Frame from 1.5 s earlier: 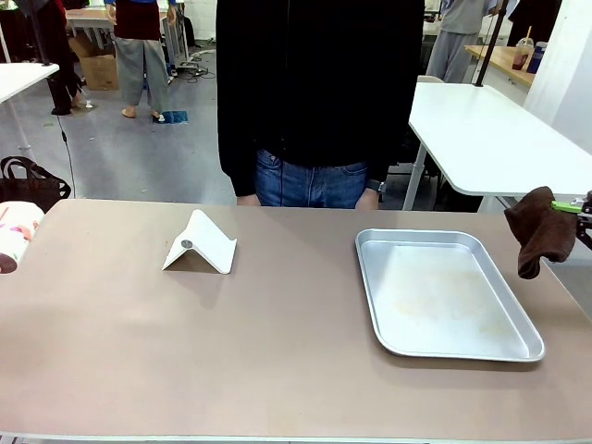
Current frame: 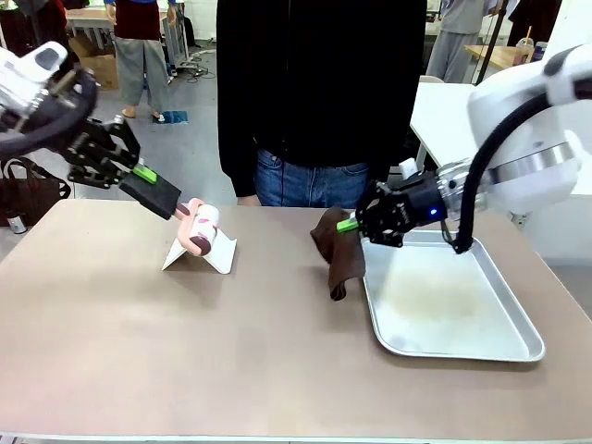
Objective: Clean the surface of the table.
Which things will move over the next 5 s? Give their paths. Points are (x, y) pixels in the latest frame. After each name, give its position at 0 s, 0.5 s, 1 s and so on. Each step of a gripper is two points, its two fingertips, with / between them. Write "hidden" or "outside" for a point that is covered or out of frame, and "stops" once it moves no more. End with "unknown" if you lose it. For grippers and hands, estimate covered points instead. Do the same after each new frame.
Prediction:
pink lint roller with black handle: (175, 211) (196, 215) (199, 216) (205, 216) (208, 223) (207, 228) (208, 231) (210, 232) (211, 233) (207, 234) (205, 234)
rolled brown towel: (339, 251) (333, 263) (330, 268) (321, 274) (317, 278) (317, 278) (317, 278) (317, 278) (317, 278) (316, 281) (314, 283)
robot's left gripper: (155, 182)/(147, 189) (184, 185)/(176, 191) (184, 186)/(176, 192) (192, 187)/(184, 192) (198, 195)/(189, 199) (197, 200)/(188, 204) (197, 202)/(188, 206) (200, 205)/(191, 208) (209, 198)/(178, 210) (202, 200)/(176, 209) (197, 188)/(159, 202)
robot's right gripper: (340, 235)/(338, 230) (330, 253)/(328, 249) (330, 254)/(328, 250) (321, 258)/(319, 254) (317, 263)/(314, 259) (316, 263)/(313, 260) (316, 263)/(313, 260) (316, 263)/(313, 260) (322, 270)/(310, 253) (323, 271)/(310, 252) (332, 274)/(310, 241)

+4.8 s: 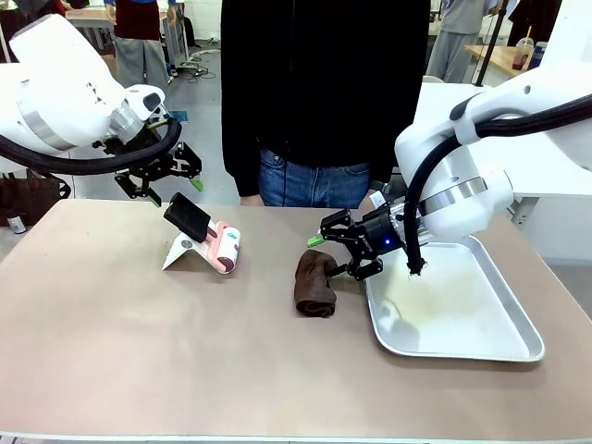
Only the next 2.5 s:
robot's left gripper: (201, 192)/(164, 205) (188, 180)/(149, 196) (130, 171)/(102, 198) (59, 183)/(64, 214) (48, 174)/(72, 204) (51, 176)/(71, 206)
robot's right gripper: (328, 274)/(309, 246) (344, 264)/(324, 230) (390, 243)/(385, 196) (445, 235)/(456, 179) (465, 234)/(479, 179) (461, 236)/(474, 180)

